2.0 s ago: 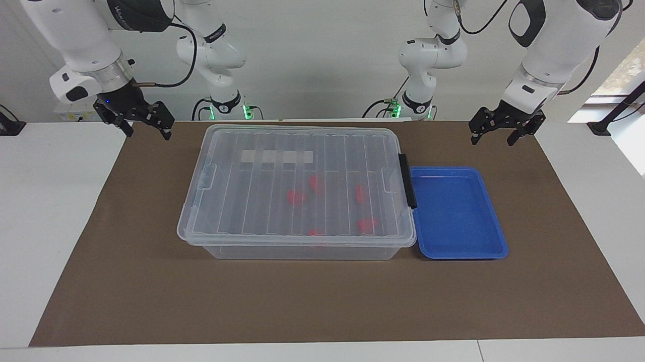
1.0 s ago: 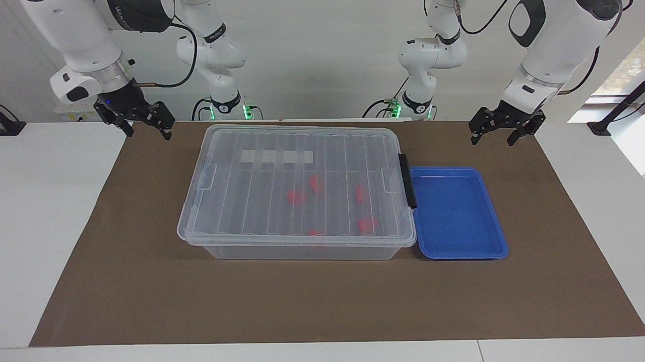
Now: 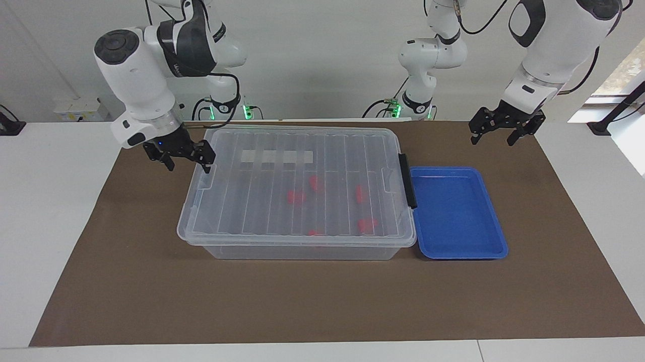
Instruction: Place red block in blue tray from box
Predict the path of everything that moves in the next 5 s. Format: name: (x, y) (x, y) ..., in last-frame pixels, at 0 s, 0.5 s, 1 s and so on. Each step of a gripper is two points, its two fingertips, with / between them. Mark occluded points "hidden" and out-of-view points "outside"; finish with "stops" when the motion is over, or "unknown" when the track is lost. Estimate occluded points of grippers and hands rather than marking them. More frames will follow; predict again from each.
clear plastic lid: (298, 183) (298, 183) (295, 183) (278, 183) (249, 182) (229, 181) (218, 181) stops
robot's left gripper: (477, 141)/(510, 141) (477, 141)/(510, 141) (477, 141)/(510, 141) (476, 141)/(510, 141) (468, 141)/(502, 142) (420, 149)/(454, 153) (371, 158)/(402, 159) (352, 176)/(380, 176) (347, 182)/(373, 182) (343, 186)/(369, 187) (348, 192)/(362, 191)
robot's right gripper: (172, 168)/(206, 170) (181, 178)/(212, 181) (174, 179)/(204, 181) (150, 179)/(180, 180) (122, 180)/(154, 179) (101, 178)/(134, 176) (91, 176)/(124, 173) (89, 174)/(124, 170) (92, 138)/(131, 134) (107, 119)/(145, 118) (118, 120)/(156, 119)

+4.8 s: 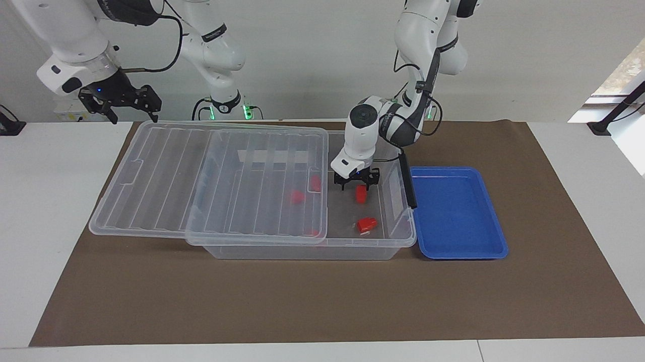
clear plastic lid: (218, 181) (218, 181) (218, 181) (218, 181) (218, 181) (218, 181) (218, 181) (225, 181) (237, 182) (256, 182) (277, 183)
red block: (361, 194) (366, 178) (384, 166) (428, 166) (453, 184) (450, 207) (447, 215) stops
robot's left gripper: (343, 189)/(366, 189) (355, 186)/(364, 185) (373, 154)/(383, 152) (421, 161)/(431, 159) (450, 189)/(460, 188) (444, 210)/(453, 209) (445, 196)/(473, 194) (461, 165)/(494, 163) (483, 149)/(516, 147) (493, 144)/(526, 143) (492, 144)/(525, 142)
robot's right gripper: (116, 120)/(154, 119) (117, 120)/(155, 120) (117, 120)/(155, 120) (117, 120)/(155, 120) (113, 128)/(150, 126) (84, 147)/(90, 147) (100, 178)/(100, 178) (114, 182)/(114, 182) (134, 186)/(134, 186) (155, 188)/(155, 188) (170, 188)/(170, 188)

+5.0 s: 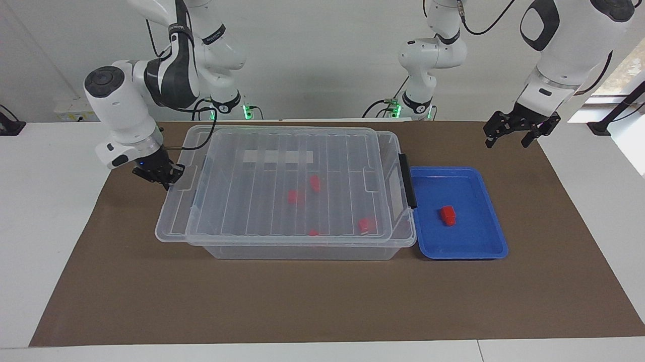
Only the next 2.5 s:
clear plastic lid: (277, 183) (283, 183) (296, 183) stops
robot's right gripper: (169, 188)/(170, 188) (177, 188)/(177, 188) (187, 188)/(187, 188) (189, 187)/(189, 187) (176, 160)/(177, 160) (152, 128)/(156, 129)

